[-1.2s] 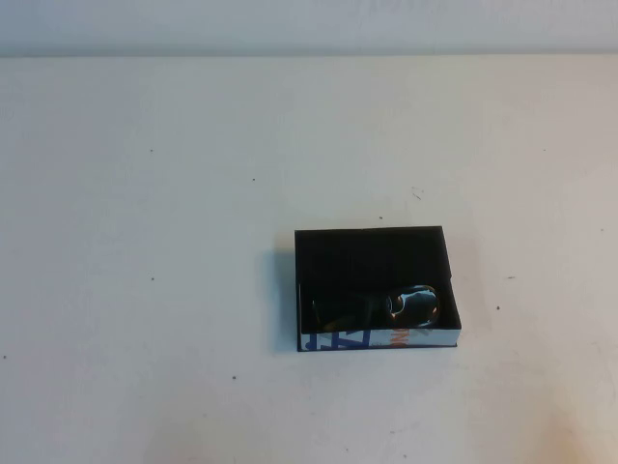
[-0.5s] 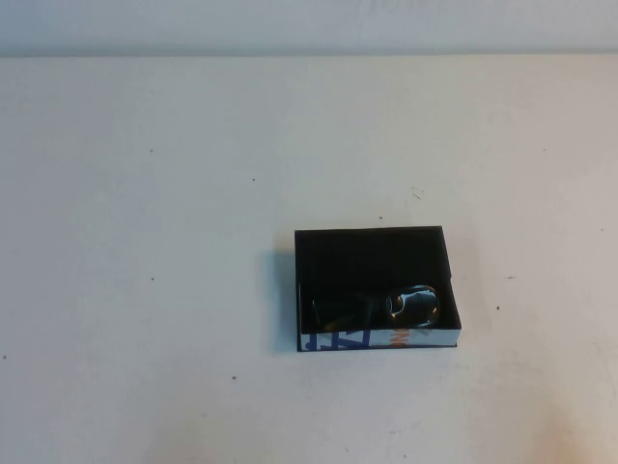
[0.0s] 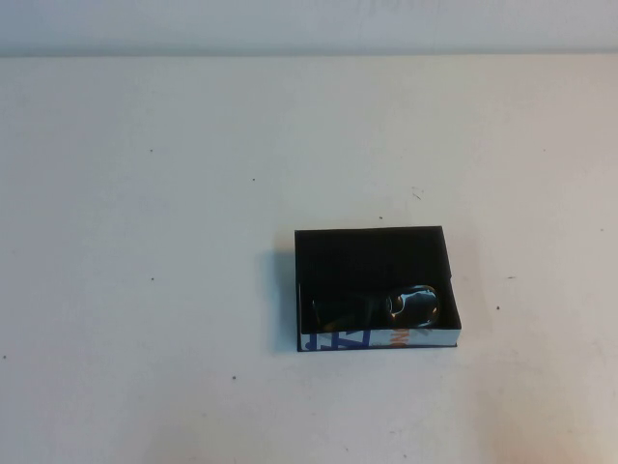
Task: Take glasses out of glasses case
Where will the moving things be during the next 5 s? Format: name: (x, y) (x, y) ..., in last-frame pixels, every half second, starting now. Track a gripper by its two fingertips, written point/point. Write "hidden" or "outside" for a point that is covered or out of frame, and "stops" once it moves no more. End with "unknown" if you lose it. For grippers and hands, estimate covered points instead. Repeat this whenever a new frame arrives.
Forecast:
black-framed glasses: (376, 309) (376, 309) (376, 309) (376, 309) (379, 322) (379, 322) (379, 322) (379, 322) (409, 267) (440, 212) (576, 335)
robot's right gripper: outside outside (608, 282)/(608, 282) (475, 231)/(475, 231) (407, 283)/(407, 283) (384, 306)/(384, 285) (378, 316)/(379, 287) (376, 330)/(378, 304) (373, 315)/(373, 312) (430, 216)/(432, 215) (576, 329)/(579, 329)

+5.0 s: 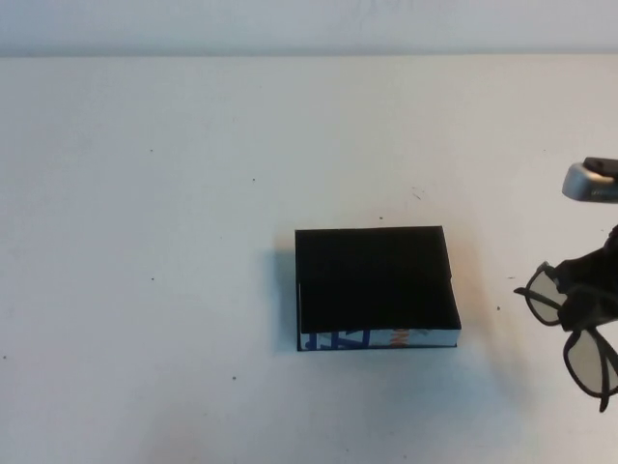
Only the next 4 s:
black-framed glasses: (576, 335) (563, 319) (542, 340) stops
robot's right gripper: (576, 329)/(579, 329) (564, 314)/(567, 315) (550, 330)/(561, 332) (567, 285)/(579, 285) outside outside outside outside outside

